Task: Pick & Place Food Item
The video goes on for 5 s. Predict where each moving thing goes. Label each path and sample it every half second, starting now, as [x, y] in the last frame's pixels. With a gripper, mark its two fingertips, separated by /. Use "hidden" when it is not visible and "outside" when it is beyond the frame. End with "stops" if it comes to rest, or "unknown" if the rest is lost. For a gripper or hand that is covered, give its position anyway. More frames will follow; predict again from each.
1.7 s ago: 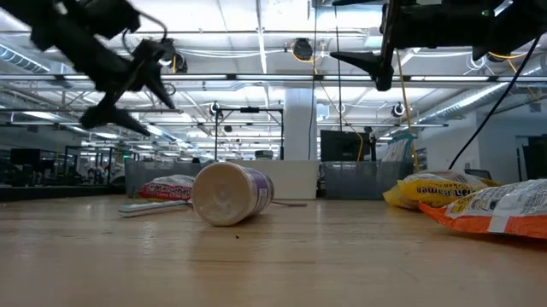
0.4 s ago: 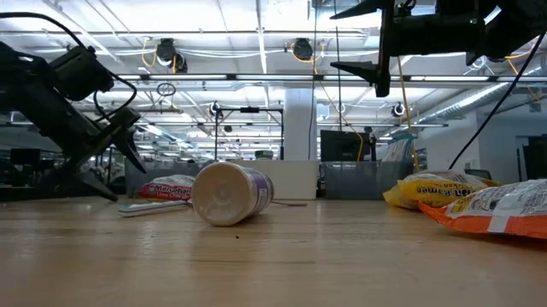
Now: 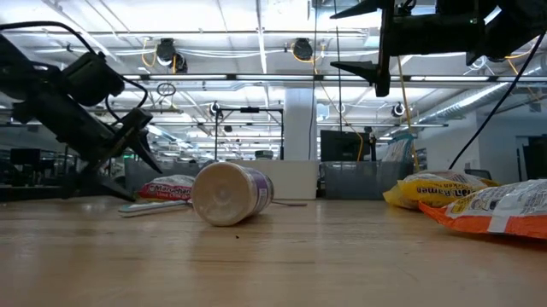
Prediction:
red ramen packet: [172, 188] [169, 188] [167, 189] [178, 189] [179, 188] [179, 188] [179, 188] [179, 188] [183, 188] [188, 188] [198, 188]
robot's left gripper: [131, 206]/[158, 178] [133, 206]/[148, 193] [149, 193]/[156, 185] [169, 168]/[174, 159] [166, 171]/[171, 162] [151, 189]/[157, 181] [147, 192]/[154, 185] [145, 198]/[153, 190] [158, 201]/[165, 193] [166, 200]/[173, 194] [181, 185]/[181, 185]
robot's right gripper: [330, 19]/[330, 62] [330, 19]/[330, 62] [330, 19]/[330, 63] [328, 35]/[331, 77] [328, 53]/[335, 94] stops

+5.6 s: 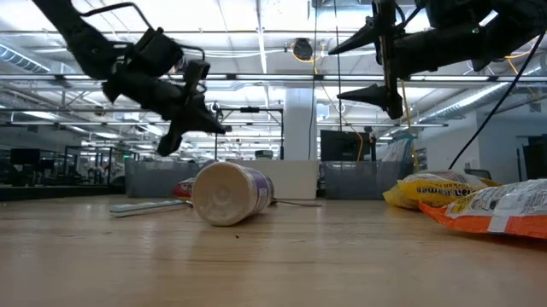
red ramen packet: [209, 188] [209, 188] [209, 188] [224, 179] [251, 163] [278, 148] [303, 95] [303, 36] [328, 21] [319, 14] [316, 10]
metal spoon: [289, 202] [289, 202] [289, 202] [290, 202] [293, 202] [296, 202] stops
robot's left gripper: [225, 131]/[225, 131] [237, 111]/[238, 108] [241, 91]/[242, 88] [243, 82]/[243, 78] [242, 82]/[243, 78] [246, 68]/[246, 64] [258, 39]/[258, 36] [279, 13]/[279, 8] outside outside outside
robot's right gripper: [328, 57]/[336, 98] [275, 121]/[294, 157] [247, 165]/[271, 192] [250, 184]/[263, 198] [257, 185]/[257, 185] [276, 113]/[276, 113] [307, 53]/[307, 53] outside outside outside outside

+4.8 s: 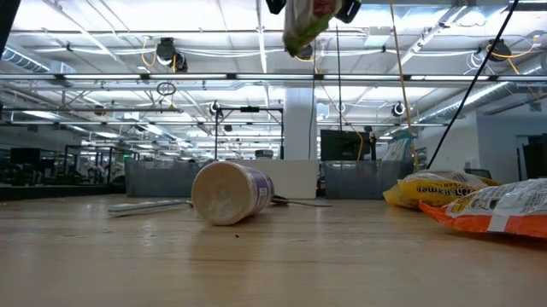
red ramen packet: [312, 9] [321, 13] [322, 19] [310, 27] [299, 42] [295, 62] [298, 61] [299, 58] [300, 49] [294, 68] [295, 68]
robot's left gripper: outside outside outside outside [292, 9]/[292, 9] [287, 26]/[287, 26] [287, 29]/[287, 29] [290, 25]/[290, 25] [287, 29]/[287, 29] stops
robot's right gripper: outside outside outside outside outside outside/[301, 13] [293, 13]/[295, 31] [294, 28]/[296, 41] [293, 25]/[295, 33] [295, 21]/[297, 30] [298, 27]/[299, 36]

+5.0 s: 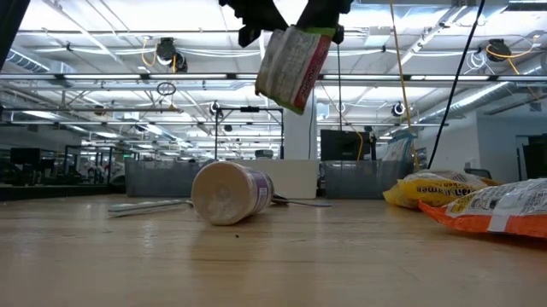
red ramen packet: [295, 68] [295, 66] [296, 66] [303, 72] [320, 83] [343, 101] [357, 125] [360, 137] [368, 147] [373, 158] [375, 163]
robot's left gripper: [287, 31]/[287, 31] [291, 24]/[291, 24] [294, 22]/[294, 22] [288, 34]/[292, 22] [242, 45]/[248, 33] [231, 54]/[236, 42] [227, 50]/[226, 34] [223, 29]/[221, 12] stops
robot's right gripper: [298, 27]/[299, 36] [304, 34]/[304, 37] [302, 36]/[302, 36] [307, 42]/[307, 42] [318, 57]/[318, 57] [339, 76]/[339, 76] [356, 106]/[356, 106] [357, 118]/[357, 118] [367, 126]/[367, 126] [371, 136]/[371, 136] [377, 139]/[377, 139]

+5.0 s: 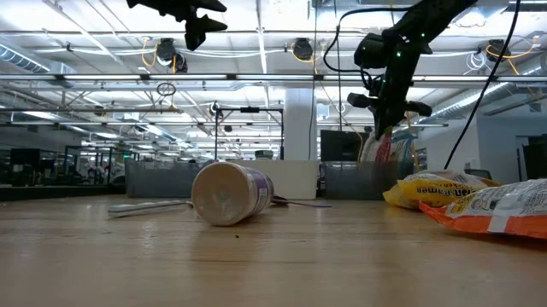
robot's left gripper: [227, 28]/[225, 11] [227, 33]/[226, 17] [227, 33]/[227, 17] [227, 33]/[227, 17] [227, 33]/[227, 17] [227, 33]/[227, 17] [227, 33]/[226, 18] [211, 24]/[211, 8] outside outside [222, 7]/outside
robot's right gripper: [377, 139]/[377, 139] [381, 144]/[381, 144] [382, 145]/[382, 145] [381, 144]/[381, 144] [381, 144]/[381, 144] [379, 144]/[386, 144] [379, 131]/[386, 132] [340, 86]/[346, 91] [312, 42]/[312, 52] outside outside

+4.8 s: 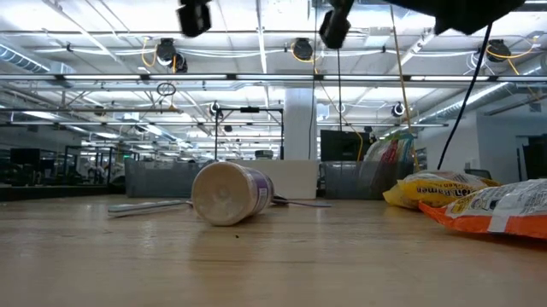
white and teal utensil: [150, 207] [150, 207] [150, 207] [150, 207] [151, 207] [154, 204] [161, 189] [164, 155] [182, 47] [215, 9] [241, 4]
robot's left gripper: outside [173, 79]/[181, 51] [178, 145]/[187, 129] [169, 180]/[176, 164] [180, 198]/[189, 182] [209, 205]/[218, 188] [208, 202]/[209, 201] [204, 155]/[204, 154] [205, 46]/[205, 46] [245, 9]/[245, 8] [268, 6]/[268, 5]
robot's right gripper: outside outside outside [273, 24]/[273, 36] [273, 32]/[274, 43] [273, 30]/[273, 42] [273, 27]/[273, 39] [273, 28]/[273, 40] [273, 27]/[273, 39] outside/[261, 15] outside/[262, 23]

